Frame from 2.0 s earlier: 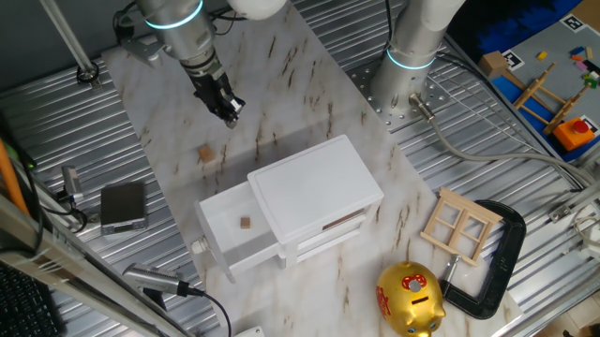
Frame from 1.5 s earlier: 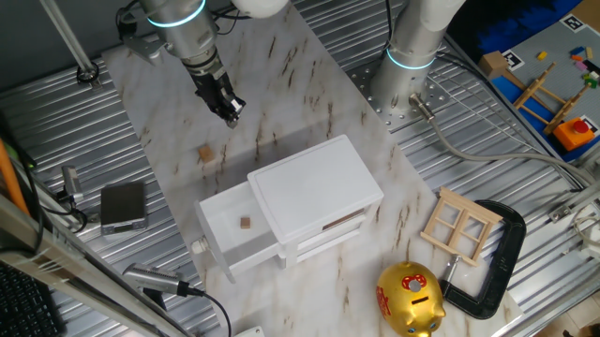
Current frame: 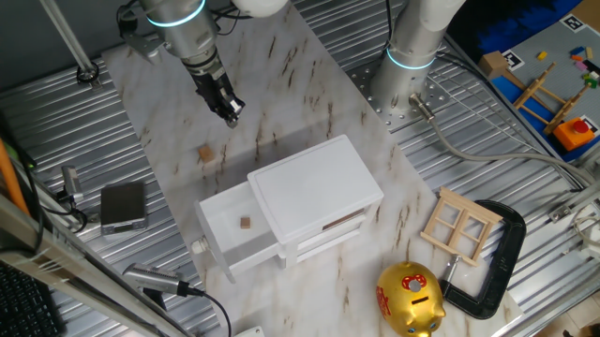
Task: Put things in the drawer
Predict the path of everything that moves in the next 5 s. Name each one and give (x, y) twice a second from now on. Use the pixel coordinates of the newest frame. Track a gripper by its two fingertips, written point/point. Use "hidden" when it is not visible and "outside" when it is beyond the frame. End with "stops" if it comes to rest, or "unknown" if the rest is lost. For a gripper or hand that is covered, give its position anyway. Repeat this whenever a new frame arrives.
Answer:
gripper: (233, 126)/(233, 126) (233, 126)/(233, 126) (230, 127)/(230, 127) (212, 125)/(212, 125) (189, 119)/(189, 119) (179, 118)/(179, 118) (179, 118)/(179, 118) (179, 118)/(179, 118) (179, 118)/(179, 118) (178, 118)/(178, 118) (179, 125)/(179, 125)

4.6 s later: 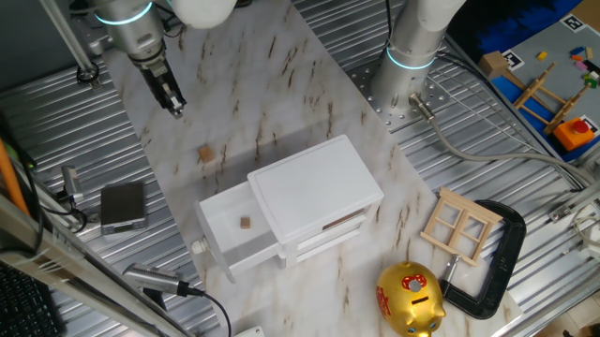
gripper: (178, 118)/(178, 118) (179, 128)/(179, 127) (183, 139)/(180, 134) (190, 147)/(187, 142) (195, 154)/(189, 144) (199, 156)/(193, 147) (201, 156)/(194, 146) (201, 155)/(194, 145) (201, 156)/(194, 145) (206, 157)/(196, 142) (206, 157)/(199, 147)

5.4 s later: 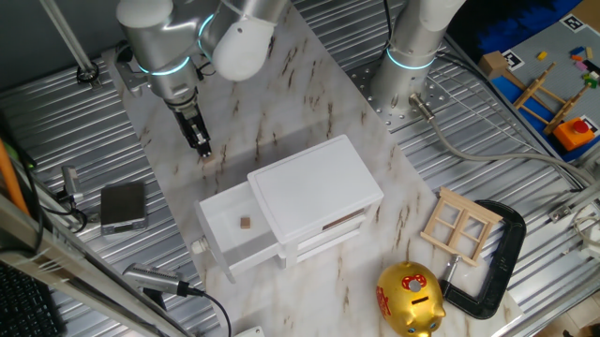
larger wooden block: (206, 154) (206, 154) (206, 154) (202, 150) (197, 143) (195, 135) (194, 133) (194, 132) (196, 130) (200, 127) (203, 127)
gripper: (206, 159)/(200, 149) (208, 160)/(202, 150) (207, 159)/(202, 152) (203, 155)/(198, 149) (197, 144)/(192, 137) (196, 136)/(190, 129) (195, 136)/(189, 129) (196, 136)/(190, 129) (198, 131)/(193, 124) (202, 129)/(196, 121) (203, 130)/(198, 122)

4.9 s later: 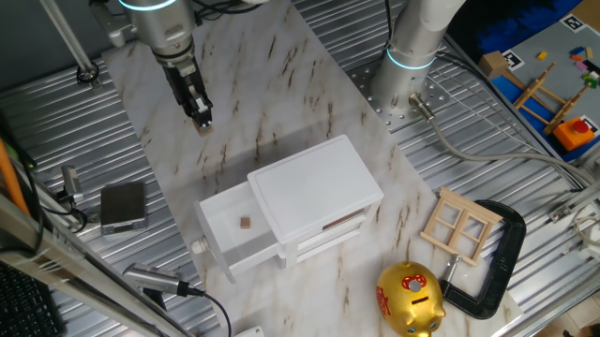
larger wooden block: (203, 127) (202, 127) (202, 128) (204, 135) (207, 158) (211, 184) (214, 194) (216, 198) (217, 197) (220, 200) (224, 211)
gripper: (204, 129)/(198, 121) (204, 129)/(198, 121) (204, 128)/(197, 122) (207, 137)/(200, 131) (208, 158)/(202, 150) (210, 185)/(204, 176) (214, 195)/(209, 185) (217, 197)/(211, 187) (217, 196)/(210, 187) (220, 197)/(212, 189) (225, 211)/(218, 201)

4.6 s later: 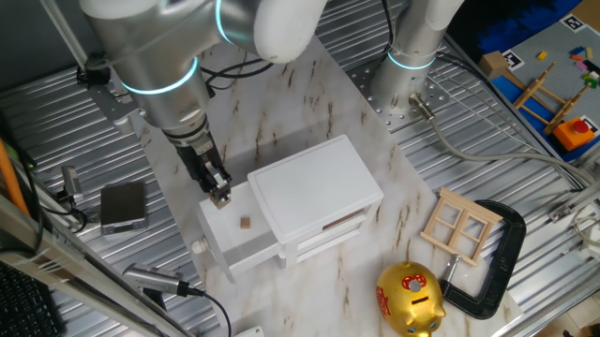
larger wooden block: (220, 200) (225, 213) (230, 217) (233, 224) (235, 229) (234, 232) (232, 239) (229, 245) stops
gripper: (222, 199)/(214, 191) (225, 213)/(218, 204) (233, 217)/(226, 208) (234, 227)/(227, 219) (237, 230)/(230, 221) (237, 231)/(230, 222) (237, 231)/(230, 222) (237, 232)/(229, 223) (239, 233)/(228, 220) (237, 222)/(226, 209) (227, 207)/(223, 203)

